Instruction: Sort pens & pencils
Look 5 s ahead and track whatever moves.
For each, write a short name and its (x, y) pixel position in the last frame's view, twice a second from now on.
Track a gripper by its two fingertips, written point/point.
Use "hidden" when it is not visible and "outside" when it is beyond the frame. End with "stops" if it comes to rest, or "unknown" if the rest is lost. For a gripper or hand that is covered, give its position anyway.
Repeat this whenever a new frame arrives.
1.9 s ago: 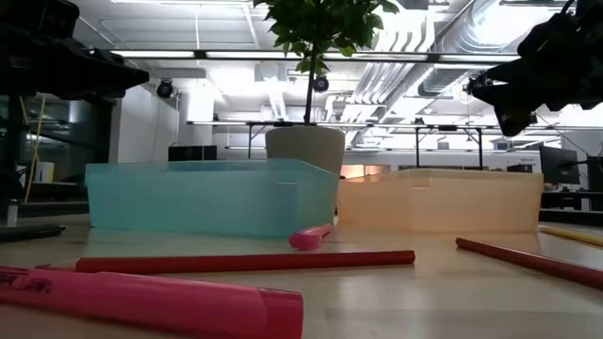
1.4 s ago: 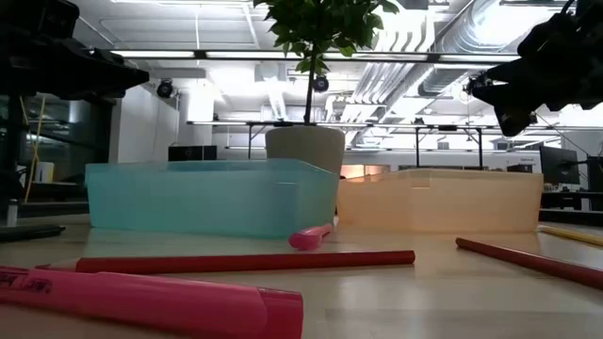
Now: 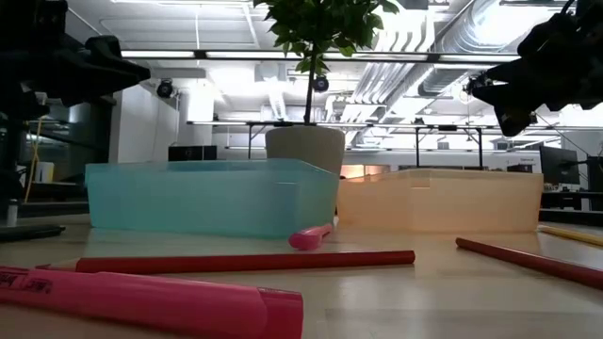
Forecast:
robot's left gripper: (155, 76)/(147, 82) (152, 48)/(140, 34) (147, 1)/outside outside outside outside outside outside outside (183, 28)/(184, 28) (182, 59)/(183, 59)
robot's right gripper: (485, 78)/(472, 94) (484, 6)/(472, 30) (475, 34)/(469, 53) outside outside outside/(439, 4) (418, 8)/(428, 22) (394, 9)/(397, 13) (395, 18)/(396, 19) (417, 71)/(417, 71) (415, 93)/(416, 93)

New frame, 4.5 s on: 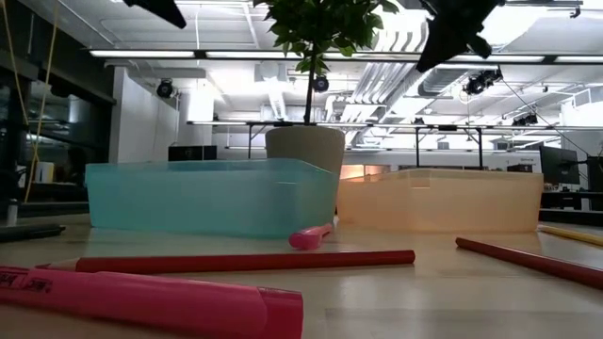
robot's left gripper: (183, 27)/(184, 27) (181, 56)/(182, 55) (180, 112)/(180, 111) (183, 111)/(184, 110) (184, 110)/(184, 109) (184, 110)/(184, 109) (182, 111)/(182, 110) (178, 114)/(179, 113) stops
robot's right gripper: (418, 70)/(418, 71) (416, 89)/(417, 90) (417, 142)/(418, 142) (428, 158)/(429, 158) (455, 177)/(456, 177) (455, 189)/(459, 189) (458, 202)/(460, 202) (451, 207)/(453, 207) (454, 211)/(455, 211) (458, 215)/(460, 215) (458, 215)/(458, 215)

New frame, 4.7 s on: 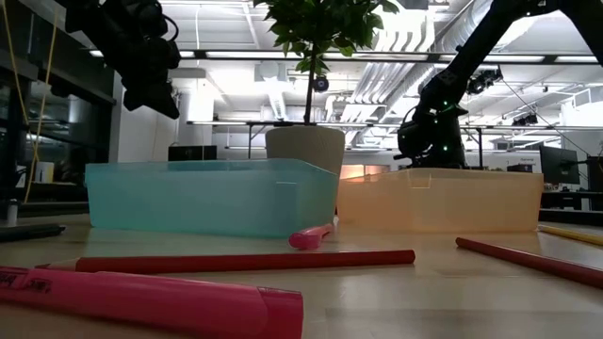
black pen: hidden hidden hidden hidden hidden hidden (405, 146) (406, 152) (406, 162) (407, 171) hidden
robot's right gripper: (458, 215)/(459, 215) (458, 215)/(458, 215) (443, 199)/(443, 199) (447, 189)/(447, 189) (437, 172)/(437, 172) (434, 146)/(434, 146) (432, 145)/(432, 145) (424, 142)/(424, 142) (413, 143)/(413, 143) (430, 167)/(430, 167) (427, 182)/(427, 182)

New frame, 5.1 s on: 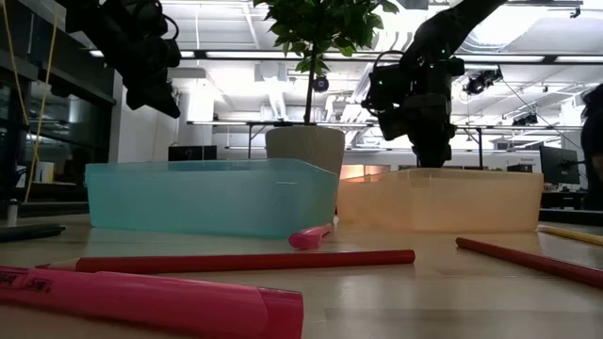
robot's left gripper: (177, 114)/(178, 113) (178, 113)/(178, 112) (182, 107)/(182, 106) (189, 85)/(189, 83) (186, 55)/(184, 53) (164, 17)/(162, 13) outside outside outside (8, 87)/(7, 81) (34, 157)/(36, 155)
robot's right gripper: (426, 181)/(427, 183) (415, 166)/(417, 170) (427, 105)/(429, 110) (438, 21)/(437, 32) outside/(440, 6) outside/(456, 1) outside outside outside outside outside

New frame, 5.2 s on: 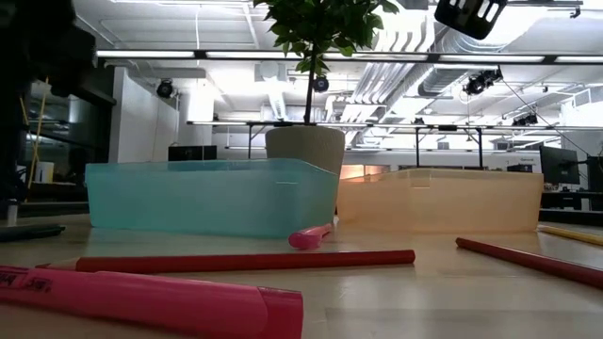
robot's left gripper: (34, 175)/(37, 174) (13, 197)/(16, 196) (37, 175)/(40, 173) (45, 174)/(50, 173) (53, 144)/(62, 144) (17, 166)/(38, 165) (4, 204)/(28, 202) outside/(17, 217) outside/(18, 217) outside/(8, 232) outside
robot's right gripper: outside outside (408, 27)/(404, 42) (429, 31)/(420, 44) (441, 24)/(429, 38) (439, 26)/(427, 39) (440, 26)/(428, 40) (439, 28)/(428, 42) (439, 30)/(427, 43) (435, 33)/(424, 46) (432, 35)/(421, 48)

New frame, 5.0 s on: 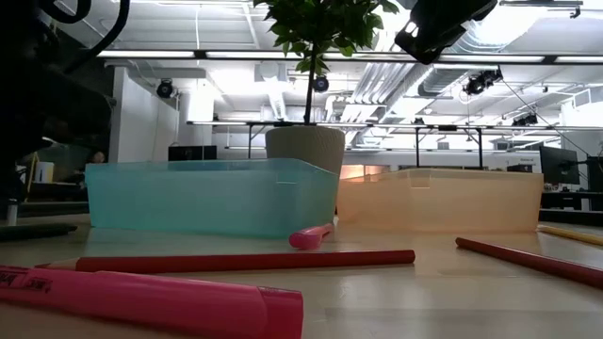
black pen: (31, 232) (33, 232) (33, 232) (37, 229) (55, 201) (111, 102) (164, 10) hidden hidden hidden hidden
robot's left gripper: outside outside outside outside (41, 220)/(45, 219) (117, 112)/(120, 111) outside outside outside outside outside
robot's right gripper: (432, 35)/(421, 48) (430, 36)/(420, 49) (430, 37)/(420, 49) (430, 37)/(420, 49) (430, 37)/(419, 49) (421, 20)/(410, 33) outside outside outside outside outside

